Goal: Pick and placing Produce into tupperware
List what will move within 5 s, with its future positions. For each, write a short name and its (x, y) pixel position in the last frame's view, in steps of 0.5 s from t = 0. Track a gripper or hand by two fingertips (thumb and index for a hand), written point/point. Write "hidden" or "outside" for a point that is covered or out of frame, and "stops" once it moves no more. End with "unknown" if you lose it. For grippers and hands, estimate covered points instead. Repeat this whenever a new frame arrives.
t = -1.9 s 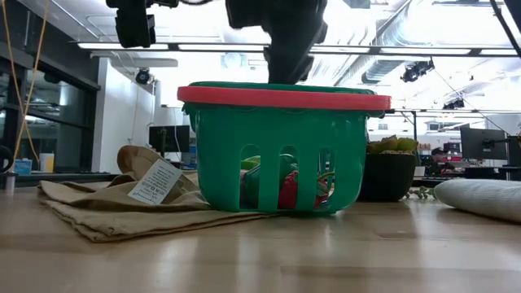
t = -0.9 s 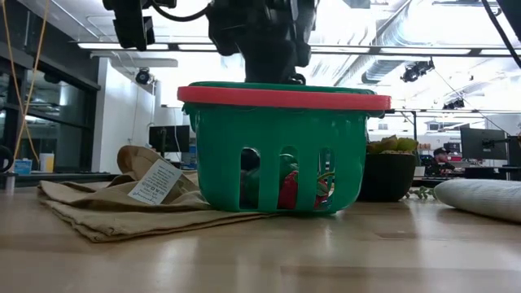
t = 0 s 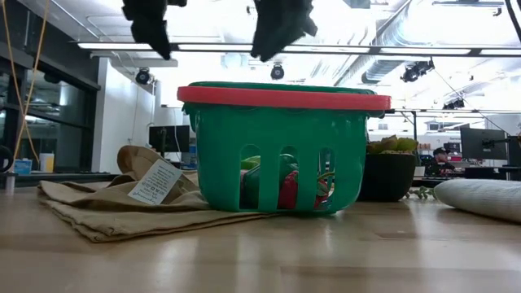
robot's left gripper: (168, 60)/(168, 55) (187, 77)/(188, 74) (201, 123)/(204, 120) (207, 131)/(210, 128) (210, 130)/(213, 127) (206, 131)/(209, 128) stops
robot's right gripper: (255, 61)/(262, 64) (280, 98)/(289, 101) (306, 119)/(313, 122) (327, 161)/(335, 164) (318, 162)/(325, 164) (322, 177)/(330, 179) (317, 177)/(325, 179) (315, 179)/(323, 181) (320, 180)/(328, 181) (321, 180)/(328, 181) (319, 184)/(327, 186)

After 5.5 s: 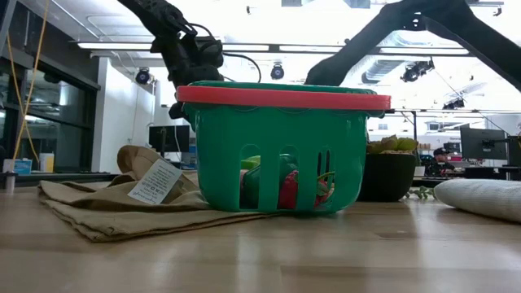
yellow toy produce: hidden hidden hidden hidden hidden hidden (278, 79) (268, 57) hidden hidden hidden
robot's left gripper: (205, 132)/(208, 128) (205, 132)/(208, 128) (205, 132)/(208, 128) (202, 132)/(205, 128) (187, 109)/(189, 108) (163, 109)/(166, 106) (168, 107)/(172, 104) (161, 112)/(165, 108) (146, 137)/(150, 134) (150, 140)/(153, 136) (150, 141)/(152, 137)
robot's right gripper: (320, 188)/(327, 188) (321, 186)/(324, 186) (325, 186)/(327, 186) (305, 155)/(307, 155) (300, 139)/(302, 140) (293, 102)/(293, 104) (276, 83)/(276, 86) (259, 51)/(260, 56) (257, 69)/(261, 74) (252, 117)/(258, 120) (251, 125)/(257, 128)

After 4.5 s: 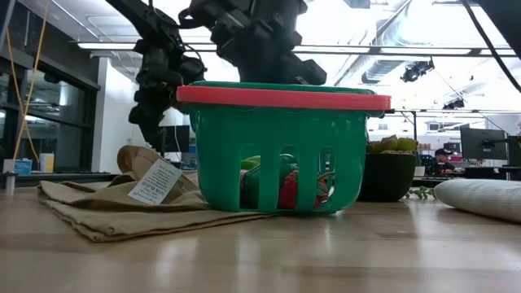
robot's left gripper: (150, 140)/(153, 136) (150, 141)/(152, 137) (152, 142)/(154, 138) (152, 142)/(154, 138) (154, 142)/(156, 138) (165, 143)/(165, 139) (190, 141)/(190, 138) (175, 144)/(175, 141) (199, 114)/(201, 110) (208, 88)/(209, 83) (204, 91)/(206, 86)
robot's right gripper: (252, 117)/(258, 120) (251, 125)/(257, 128) (247, 124)/(259, 129) (226, 44)/(235, 51) (282, 76)/(287, 79) (280, 85)/(280, 88) (288, 94)/(289, 97) (286, 95)/(287, 99) (273, 110)/(275, 115) (267, 137)/(270, 140) (263, 140)/(268, 142)

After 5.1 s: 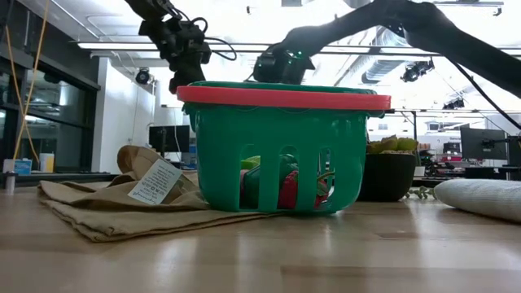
robot's left gripper: (204, 92)/(206, 86) (203, 92)/(205, 87) (203, 93)/(205, 87) (215, 90)/(216, 86) (235, 95)/(235, 89) (243, 121)/(243, 116) (256, 115)/(255, 112) (261, 132)/(259, 128) (246, 122)/(245, 120) (241, 120)/(241, 120) (234, 130)/(234, 130)
robot's right gripper: (264, 140)/(269, 143) (265, 150)/(270, 152) (263, 149)/(267, 152) (271, 152)/(275, 154) (288, 147)/(292, 151) (298, 114)/(302, 117) (303, 99)/(307, 103) (302, 99)/(306, 102) stops

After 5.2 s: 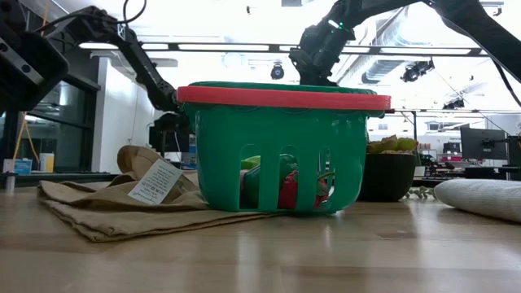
robot's left gripper: (229, 125)/(229, 125) (231, 132)/(231, 132) (235, 146)/(235, 146) (247, 144)/(247, 144) (248, 139)/(248, 139) (237, 157)/(237, 157) (232, 161)/(232, 161) (239, 164)/(239, 164) (246, 165)/(245, 165) (255, 155)/(251, 156) (259, 155)/(255, 156)

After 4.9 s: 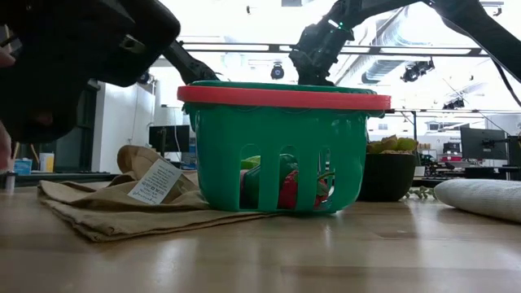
human hand: (12, 60)/(46, 119) (32, 86)/(54, 129) (49, 92)/(65, 125) (68, 90)/(77, 124) (66, 102)/(75, 133) (64, 114)/(73, 141) (60, 124)/(70, 149) (49, 126)/(61, 152) (43, 127)/(56, 155) (41, 128)/(54, 156) (34, 131)/(48, 160)
robot's left gripper: (257, 153)/(253, 154) (259, 165)/(255, 167) (262, 166)/(258, 168) (269, 164)/(264, 167) (269, 171)/(265, 173) (268, 175)/(264, 177) (265, 176)/(262, 179) stops

